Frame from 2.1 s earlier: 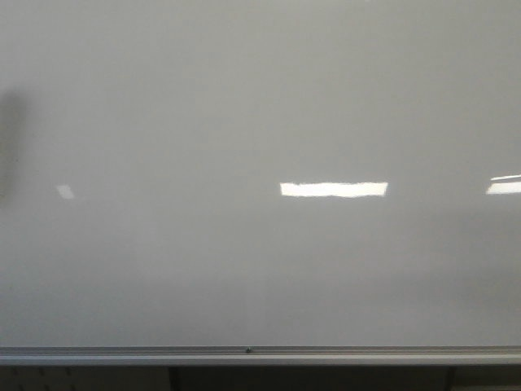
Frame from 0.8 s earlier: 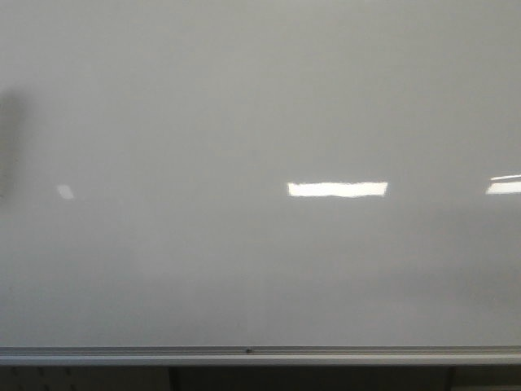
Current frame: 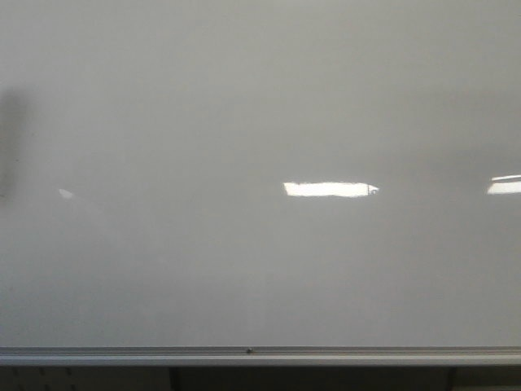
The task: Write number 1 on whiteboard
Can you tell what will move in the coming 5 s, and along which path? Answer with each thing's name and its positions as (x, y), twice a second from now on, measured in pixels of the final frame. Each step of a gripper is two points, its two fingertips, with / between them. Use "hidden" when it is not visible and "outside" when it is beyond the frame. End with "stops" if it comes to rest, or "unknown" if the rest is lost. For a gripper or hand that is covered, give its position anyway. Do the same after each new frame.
black whiteboard marker wrapped in tape: hidden hidden hidden hidden hidden hidden hidden (42, 148) (132, 174) (164, 174) (171, 165)
robot's left gripper: outside outside outside outside outside outside outside (20, 178)/(30, 180) (123, 226)/(126, 229) (125, 241)/(122, 243) (129, 237)/(126, 239)
robot's right gripper: outside outside outside outside outside outside outside outside outside outside/(505, 6) outside/(409, 38)

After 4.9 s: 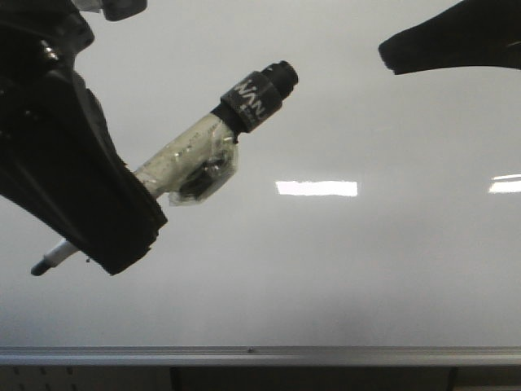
black whiteboard marker wrapped in tape: (170, 166) (175, 161) (175, 160) (234, 140) (293, 120) (357, 66) (422, 12) hidden hidden hidden hidden
robot's left gripper: (129, 237)/(126, 239) (136, 232)/(133, 233) (138, 230)/(135, 231) (135, 230)/(131, 231) (166, 186)/(165, 183) (178, 158)/(178, 158) (62, 87)/(62, 87) (33, 71)/(33, 71) stops
robot's right gripper: outside/(429, 32) (291, 12)/(321, 93) (247, 42)/(269, 98) (252, 57)/(266, 92) (343, 40)/(359, 56) outside outside outside outside outside outside

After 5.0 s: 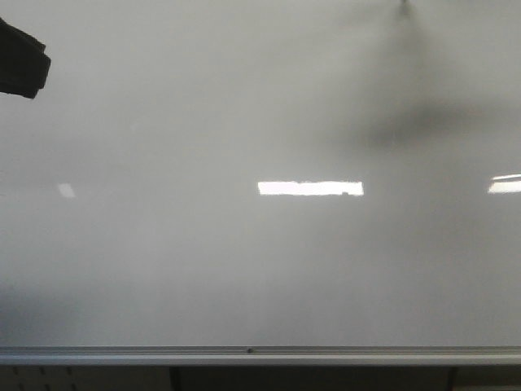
black whiteboard marker wrapped in tape: hidden (409, 5) (434, 78) (433, 111) (399, 94) (361, 78) (275, 92) (283, 96) (285, 95) (190, 88) (1, 15)
robot's left gripper: (33, 70)/(34, 70) (33, 70)/(34, 70) (33, 70)/(34, 70) (33, 70)/(34, 70) (41, 55)/(62, 59) outside (222, 102)/(235, 160) (225, 122)/(228, 135) (227, 125)/(229, 136) (150, 112)/(154, 119) outside
robot's right gripper: outside outside (484, 36)/(504, 39) (486, 106)/(507, 110) outside (443, 28)/(443, 27) (356, 35)/(359, 31) (356, 35)/(358, 33) outside outside outside

